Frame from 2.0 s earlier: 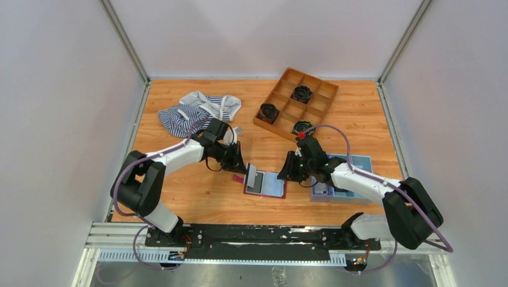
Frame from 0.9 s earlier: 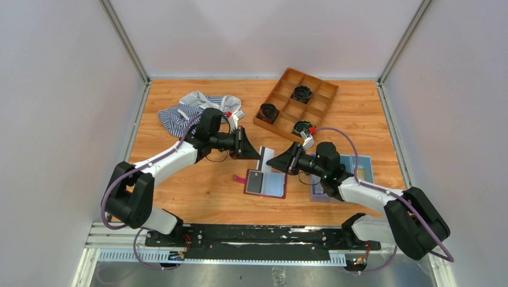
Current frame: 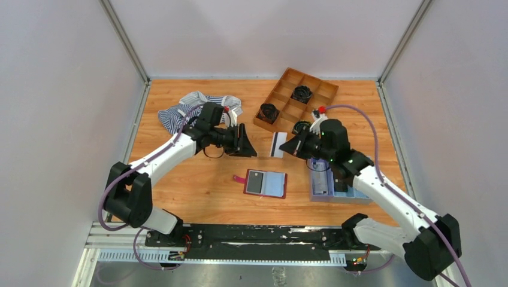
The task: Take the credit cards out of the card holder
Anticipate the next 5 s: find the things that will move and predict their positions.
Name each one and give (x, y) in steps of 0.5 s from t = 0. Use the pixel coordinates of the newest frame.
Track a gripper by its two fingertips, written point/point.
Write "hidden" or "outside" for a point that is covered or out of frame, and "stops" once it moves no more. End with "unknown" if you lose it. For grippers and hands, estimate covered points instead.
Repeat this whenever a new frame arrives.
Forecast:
white card with black stripe: (278, 144) (321, 173) (321, 175) stops
robot's left gripper: (252, 156)/(257, 155) (246, 157)/(252, 156) (246, 158)/(252, 157) (246, 158)/(252, 157) (245, 158)/(253, 157) (238, 163)/(251, 162) (237, 174)/(254, 175) (245, 181)/(254, 180) (249, 181)/(255, 180) (255, 180)/(255, 180) (250, 182)/(255, 181)
robot's right gripper: (280, 147)/(280, 147) (330, 159)/(330, 159) (329, 167)/(329, 167) (326, 170)/(326, 170) (314, 171)/(323, 171) (288, 162)/(295, 162) (268, 176)/(274, 175) (262, 185)/(265, 186) stops

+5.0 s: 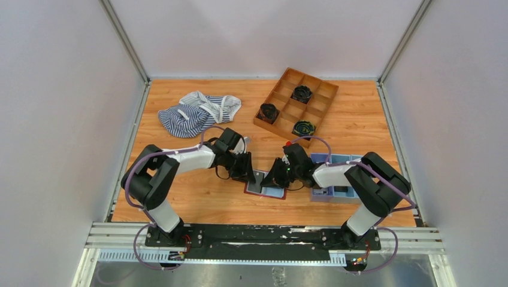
red card holder: (266, 184) (267, 184) (268, 184) (268, 184) (269, 184) (269, 183) (265, 180) (261, 178) (257, 172) stops
black credit card: (256, 182) (257, 182) (258, 182) (260, 182) (265, 182) (281, 179) (314, 172) (347, 165) (342, 175) stops
robot's left gripper: (250, 182)/(255, 181) (250, 180)/(252, 180) (252, 181)/(252, 181) (254, 181)/(254, 181) (254, 182)/(254, 182) (254, 182)/(254, 182) (252, 181)/(252, 181) (248, 172)/(248, 172) (247, 164)/(247, 164) stops
robot's right gripper: (261, 184)/(263, 185) (262, 183)/(264, 184) (264, 182)/(266, 183) (265, 182)/(265, 183) (269, 182)/(269, 182) (279, 180)/(279, 180) (306, 157)/(306, 157) (349, 163)/(349, 163) (345, 169)/(345, 169) (336, 172)/(336, 172) (341, 167)/(351, 170)

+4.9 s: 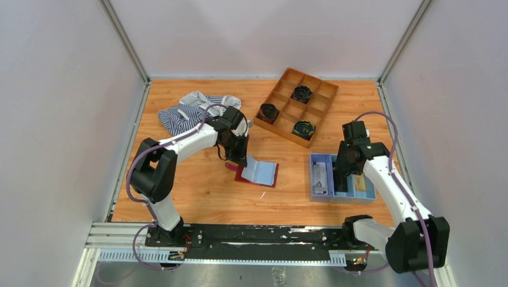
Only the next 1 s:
robot's right gripper: (340, 169)/(349, 171) (339, 161)/(349, 163) (320, 143)/(342, 146)

